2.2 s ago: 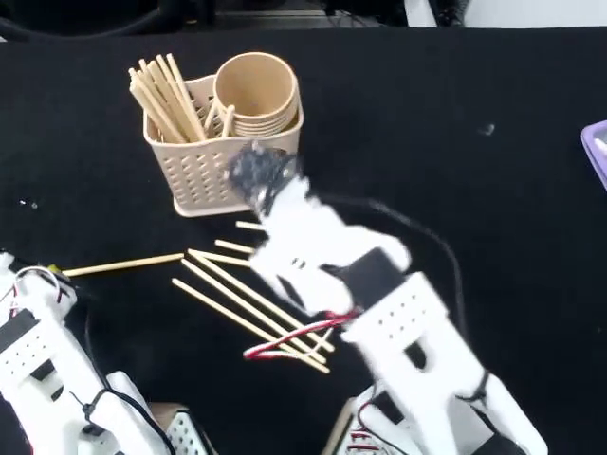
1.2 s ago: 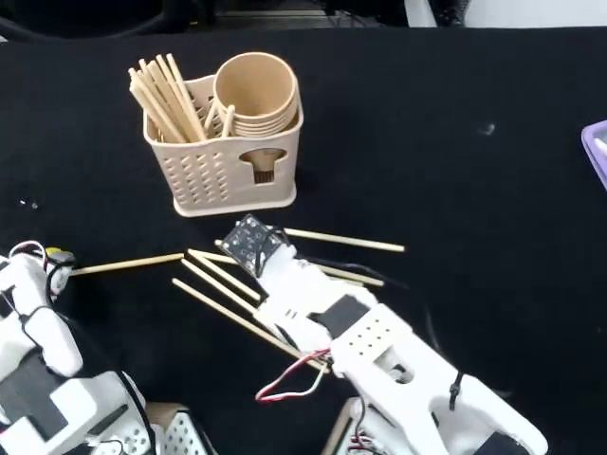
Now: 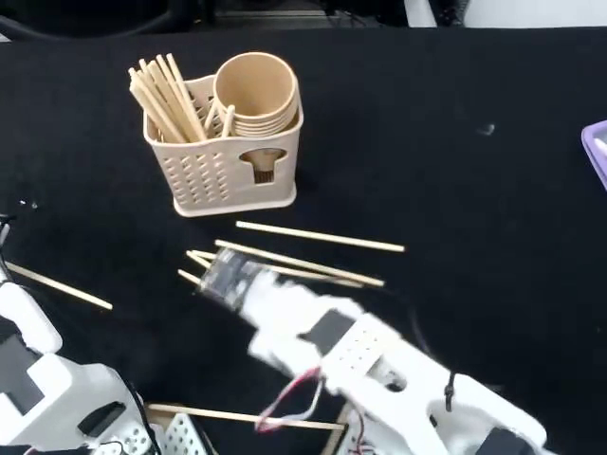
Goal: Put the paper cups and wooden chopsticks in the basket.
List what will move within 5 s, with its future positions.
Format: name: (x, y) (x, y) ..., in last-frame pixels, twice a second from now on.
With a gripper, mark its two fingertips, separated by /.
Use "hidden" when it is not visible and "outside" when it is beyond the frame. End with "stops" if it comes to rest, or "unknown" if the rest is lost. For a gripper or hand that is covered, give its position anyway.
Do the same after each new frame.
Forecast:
wooden chopstick: (29, 274) (13, 247) (5, 221) (6, 207) (7, 206) (12, 200) (18, 191) (19, 173) (83, 116) (119, 104) (149, 103)
wooden chopstick: (247, 417) (247, 417) (247, 417) hidden (254, 382) (254, 381) (254, 381) (251, 370) (255, 303) (257, 286) (259, 282)
left gripper: (0, 262)/(0, 256) outside outside outside outside outside outside outside (68, 42)/(78, 35) (89, 33)/(99, 26) (115, 22)/(125, 15)
right gripper: (258, 349)/(275, 322) (254, 395)/(261, 370) (252, 421)/(252, 397) (257, 400)/(261, 377) (261, 383)/(268, 357) (260, 394)/(259, 372) (266, 382)/(264, 373) (260, 373)/(261, 365) (266, 315)/(272, 308) (269, 301)/(275, 294) (270, 297)/(277, 291)

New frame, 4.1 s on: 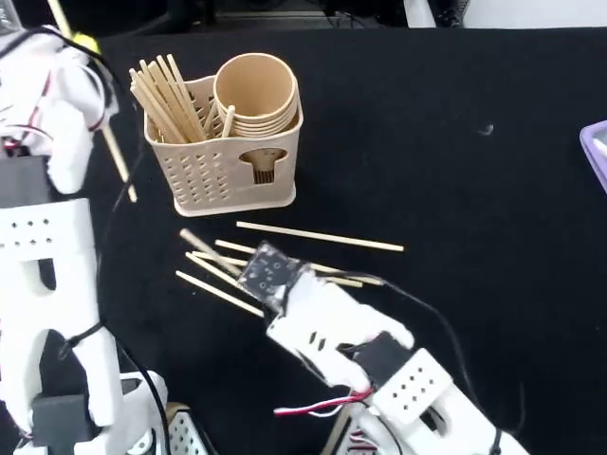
wooden chopstick: (96, 104) (125, 104) (155, 103) (179, 110) (178, 118) (176, 124) stops
wooden chopstick: (256, 289) (257, 285) (259, 282) (260, 279) (261, 280) (260, 263) (249, 170) (192, 100) (175, 81) stops
left gripper: (68, 42)/(78, 35) (94, 31)/(104, 24) (120, 20)/(131, 13) (137, 11)/(155, 2) (112, 42)/(148, 30) (90, 93)/(137, 80) (77, 229)/(108, 217) (89, 250)/(121, 235) (93, 248)/(126, 232) stops
right gripper: (267, 303)/(274, 297) (269, 300)/(275, 293) (270, 297)/(277, 290) (271, 294)/(278, 287) (272, 295)/(279, 288) (269, 276)/(276, 270) (246, 180)/(258, 175) (184, 103)/(196, 97) (163, 71)/(174, 64) (166, 81)/(176, 74) (169, 87)/(179, 80)

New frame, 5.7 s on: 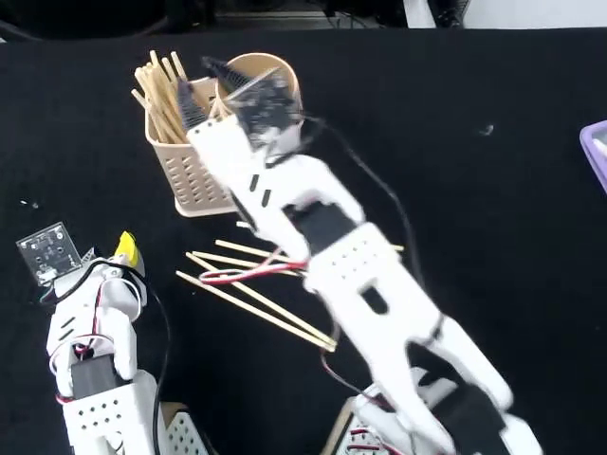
wooden chopstick: (255, 312) (255, 312) hidden (255, 312) (259, 302) (238, 235) (171, 108) (173, 87) (177, 127) stops
wooden chopstick: (261, 300) (261, 300) hidden hidden (260, 293) (242, 230) (178, 105) (179, 84) (188, 119) stops
right gripper: (180, 80)/(204, 59) (263, 245)/(292, 220) (248, 305)/(267, 278) (248, 314)/(263, 293) (253, 302)/(262, 289) (228, 234)/(242, 222) (161, 112)/(179, 97) (166, 81)/(186, 65) (203, 117)/(235, 90) (309, 235)/(343, 214) (313, 290)/(341, 267)

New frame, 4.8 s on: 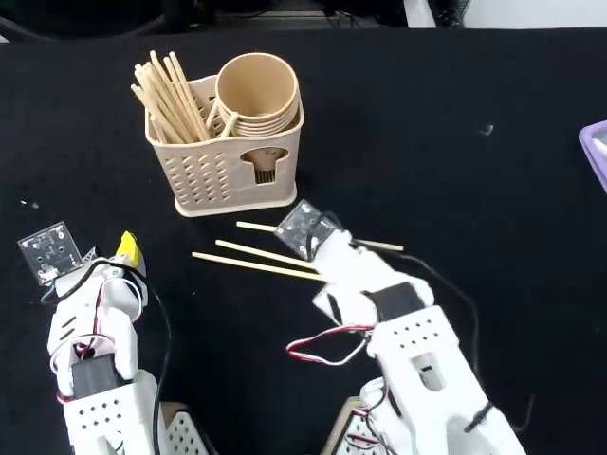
wooden chopstick: (277, 269) (277, 269) (275, 276) (272, 296) (256, 236) (190, 119) (165, 87) (156, 94) (173, 134) (177, 140) (177, 140)
wooden chopstick: (300, 263) (300, 263) (287, 273) (278, 294) (262, 233) (198, 116) (172, 84) (161, 89) (179, 120) (184, 125) (184, 125)
right gripper: (319, 292)/(349, 271) (305, 286)/(328, 262) (300, 284)/(306, 272) (290, 305)/(298, 294) (263, 248)/(277, 234) (196, 139)/(212, 122) (168, 103)/(184, 88) (160, 97)/(176, 81) (238, 130)/(263, 108) (324, 231)/(354, 213) (349, 262)/(367, 250)

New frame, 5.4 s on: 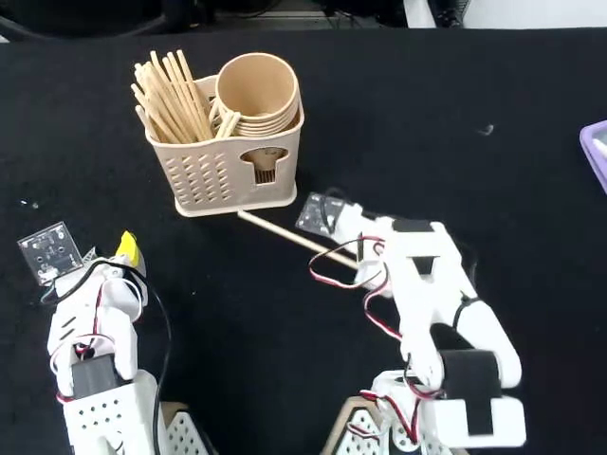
wooden chopstick: (318, 248) hidden hidden hidden hidden (214, 93) (184, 84) (175, 106) (180, 125) stops
left gripper: (94, 247)/(126, 231) (95, 248)/(127, 233) (96, 249)/(128, 234) (96, 249)/(128, 234) (96, 249)/(128, 235) (96, 249)/(128, 235) (96, 249)/(128, 235) (96, 250)/(125, 237) (106, 260)/(126, 253) (125, 279)/(138, 277) (136, 288)/(145, 288)
right gripper: (357, 270)/(362, 263) (327, 289)/(333, 282) (298, 308)/(304, 301) (269, 258)/(277, 250) (237, 173)/(247, 165) (205, 88)/(218, 80) (175, 81)/(186, 71) (179, 104)/(190, 95) (263, 161)/(274, 152) (347, 230)/(357, 225) (343, 273)/(353, 269)

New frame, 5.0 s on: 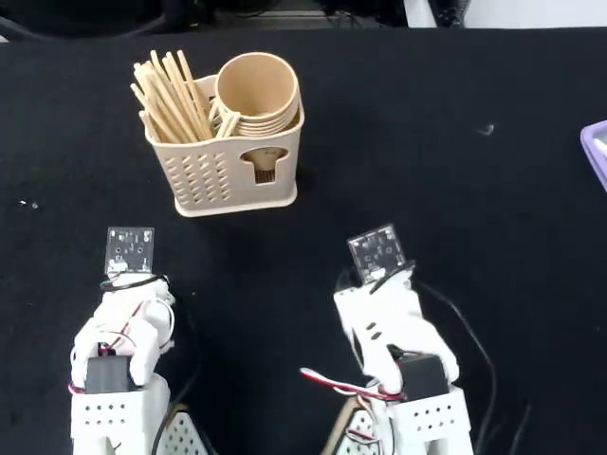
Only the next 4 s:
left gripper: (136, 288)/(145, 288) (141, 302)/(150, 302) stops
right gripper: (343, 273)/(353, 269) (371, 298)/(381, 297) (391, 303)/(401, 302) (400, 303)/(410, 303) stops

